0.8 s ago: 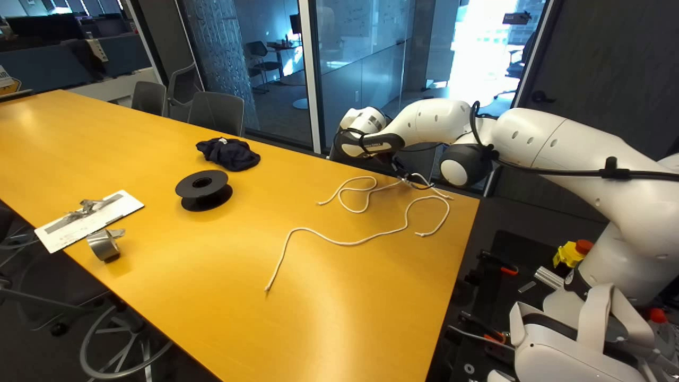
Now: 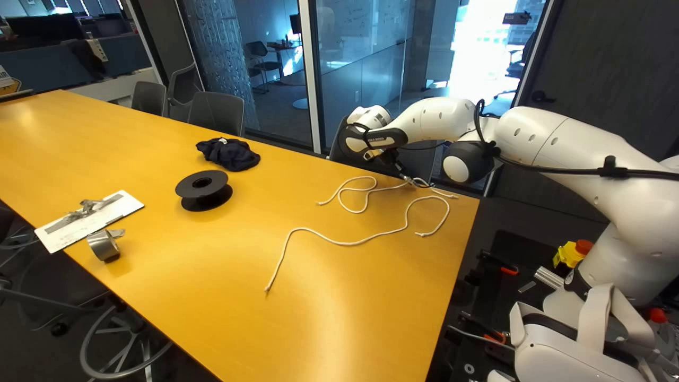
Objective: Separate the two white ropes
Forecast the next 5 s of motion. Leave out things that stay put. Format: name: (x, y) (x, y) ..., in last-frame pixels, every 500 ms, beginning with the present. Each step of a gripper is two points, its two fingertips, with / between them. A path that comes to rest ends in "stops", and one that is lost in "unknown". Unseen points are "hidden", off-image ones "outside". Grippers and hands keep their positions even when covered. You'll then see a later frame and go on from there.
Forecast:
gripper: (414, 182)/(414, 183) (414, 185)/(414, 186) (412, 184)/(414, 186) (398, 162)/(398, 170) (387, 142)/(383, 152) (371, 127)/(362, 139) (351, 120)/(337, 130) (334, 119)/(317, 130) (320, 123)/(301, 135) (312, 131)/(291, 144) (314, 133)/(293, 146)

